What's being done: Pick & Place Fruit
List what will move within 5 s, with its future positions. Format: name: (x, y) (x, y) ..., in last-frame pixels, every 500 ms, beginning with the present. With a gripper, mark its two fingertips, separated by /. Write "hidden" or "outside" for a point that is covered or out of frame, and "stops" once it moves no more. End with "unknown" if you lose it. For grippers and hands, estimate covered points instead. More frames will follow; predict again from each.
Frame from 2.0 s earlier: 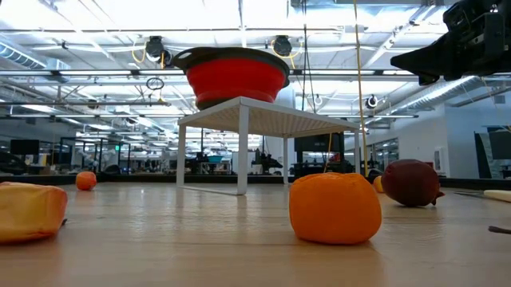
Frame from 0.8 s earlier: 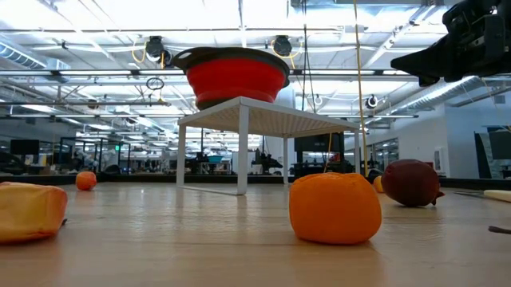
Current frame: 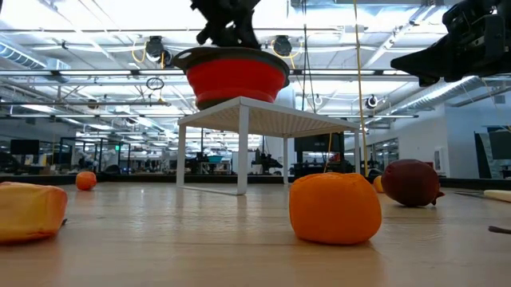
robot's left gripper: (248, 57)/(258, 52) (233, 75)/(242, 71) (233, 86)/(241, 83) (234, 87)/(243, 83) (237, 78)/(247, 73) (242, 32)/(254, 17) (246, 3)/outside outside outside outside outside
robot's right gripper: (391, 65)/(391, 65) (391, 65)/(391, 65) (391, 65)/(391, 65) (391, 65)/(391, 65) (391, 62)/(391, 62) (395, 37)/(395, 37) (407, 28)/(407, 28) (414, 22)/(414, 22) (416, 21)/(416, 21) (388, 23)/(388, 23) (353, 18)/(353, 18)

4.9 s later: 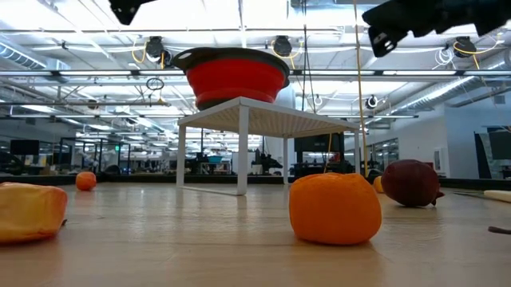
robot's left gripper: outside (136, 15)/outside (113, 24)/outside (97, 39)/(68, 13) (91, 44)/(60, 17) stops
robot's right gripper: (360, 17)/(360, 17) outside (341, 14)/(341, 14) (376, 66)/(376, 66) (415, 92)/(400, 101) (411, 87)/(387, 108) (411, 86)/(389, 108) (404, 90)/(374, 115) (399, 92)/(368, 118) (403, 130)/(372, 146) (413, 168)/(378, 177)

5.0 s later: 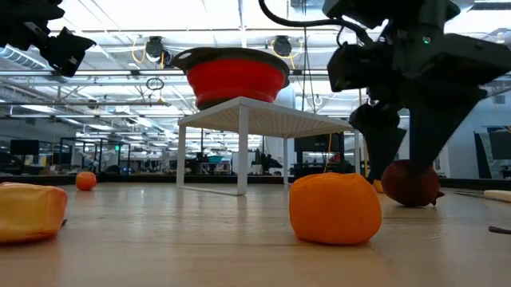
dark red pomegranate: (411, 183) (411, 183) (409, 181) (367, 85) hidden hidden hidden hidden hidden (285, 8) (270, 15)
robot's left gripper: (91, 45)/(61, 16) (91, 45)/(61, 16) (91, 45)/(61, 16) (90, 50)/(61, 23) (92, 50)/(63, 23) (102, 57)/(82, 33) (101, 57)/(82, 33) (102, 56)/(81, 34) stops
robot's right gripper: (413, 168)/(378, 177) (421, 193)/(385, 193) (413, 194)/(390, 194) (362, 90)/(356, 113) outside outside outside outside outside (278, 15)/(284, 26) (266, 9)/(272, 20)

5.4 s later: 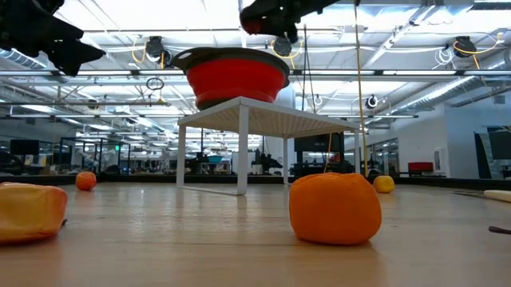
robot's right gripper: (243, 16)/(248, 28) (248, 40)/(253, 51) (248, 67)/(253, 77) (251, 72)/(257, 80) (250, 70)/(256, 78) (250, 62)/(257, 72) (279, 21)/(281, 27) (323, 1)/(323, 2) (403, 17)/(403, 17) (473, 44)/(473, 45) (484, 39)/(488, 46)

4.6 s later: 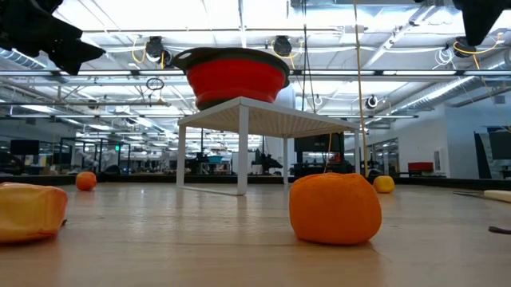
yellow-brown fruit: hidden hidden hidden hidden hidden hidden hidden hidden (417, 28) (332, 4) (312, 2)
robot's right gripper: (474, 45)/(475, 46) (484, 38)/(488, 47) outside outside outside outside outside outside (373, 6)/(387, 58) outside/(306, 8) outside/(307, 6)

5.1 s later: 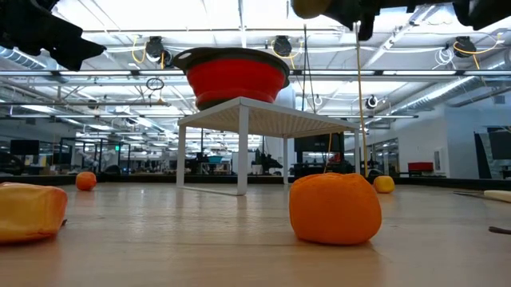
yellow-brown fruit: (311, 2) (309, 11) (308, 15) (291, 6) (274, 7) (266, 14) (256, 17) (251, 8) (249, 1) stops
robot's left gripper: (103, 51)/(80, 34) (103, 52)/(81, 33) (103, 53)/(82, 33) (104, 52)/(82, 34) (104, 52)/(82, 34) (104, 52)/(82, 34) (124, 5)/outside outside outside outside outside
robot's right gripper: outside/(307, 4) outside/(309, 1) (298, 6)/(309, 8) outside/(286, 3) outside/(275, 5) (256, 4)/(263, 17) (249, 2)/(254, 18) outside/(248, 8) outside stops

